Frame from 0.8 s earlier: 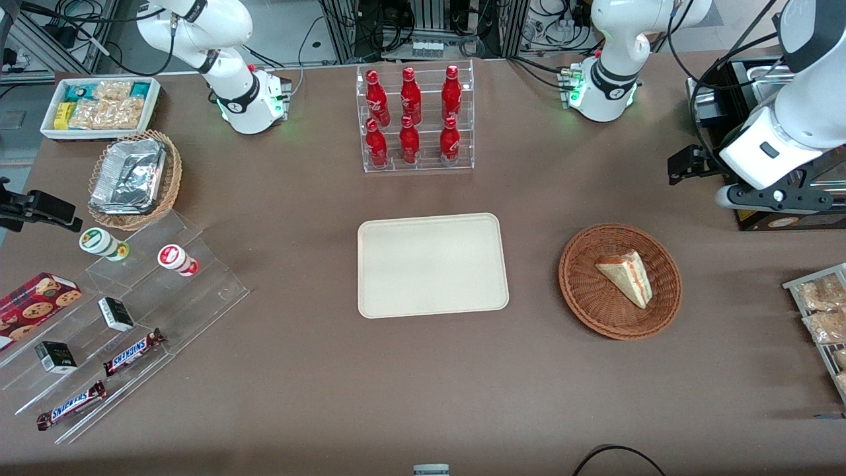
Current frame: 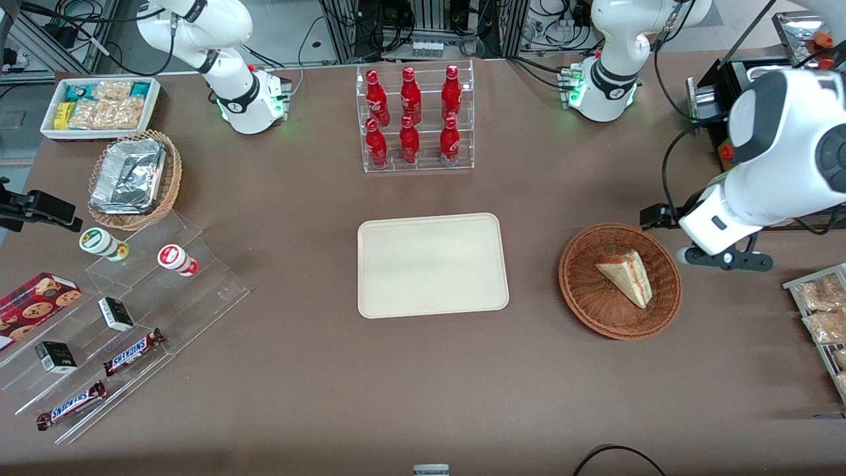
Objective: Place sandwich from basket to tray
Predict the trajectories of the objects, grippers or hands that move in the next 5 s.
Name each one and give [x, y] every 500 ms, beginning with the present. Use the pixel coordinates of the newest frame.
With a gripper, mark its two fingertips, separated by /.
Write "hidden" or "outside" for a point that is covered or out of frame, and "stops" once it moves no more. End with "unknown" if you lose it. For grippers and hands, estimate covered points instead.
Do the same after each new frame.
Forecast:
triangular sandwich: [628, 276] [628, 276] [628, 276] [628, 276] [628, 276] [628, 276] [627, 278] [629, 283] [600, 287] [528, 288] [475, 284]
gripper: [646, 226]/[693, 231] [630, 250]/[673, 254] [628, 261]/[668, 261] [629, 269]/[661, 253] [624, 276]/[646, 251] [617, 280]/[637, 255] [616, 277]/[628, 262] [625, 274]/[631, 268] [597, 274]/[604, 271] [522, 276]/[530, 275] [450, 265]/[457, 263]

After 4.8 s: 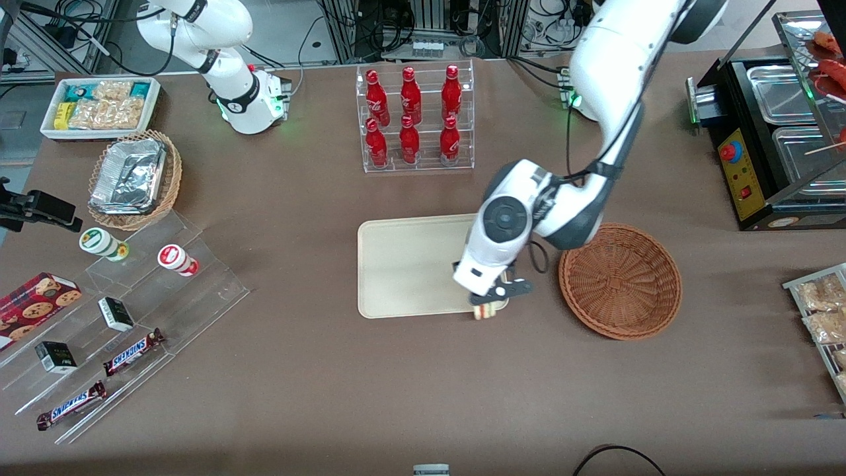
triangular sandwich: [486, 287] [460, 280] [434, 273] stops
gripper: [479, 273]/[486, 272] [430, 257]/[436, 255] [427, 257]/[433, 255] [426, 259]/[437, 256] [407, 266]/[443, 256] [447, 281]/[486, 268] [527, 299]/[570, 290] [605, 287]/[651, 285] [652, 252]/[701, 256] [682, 196]/[736, 204] [691, 180]/[746, 188]

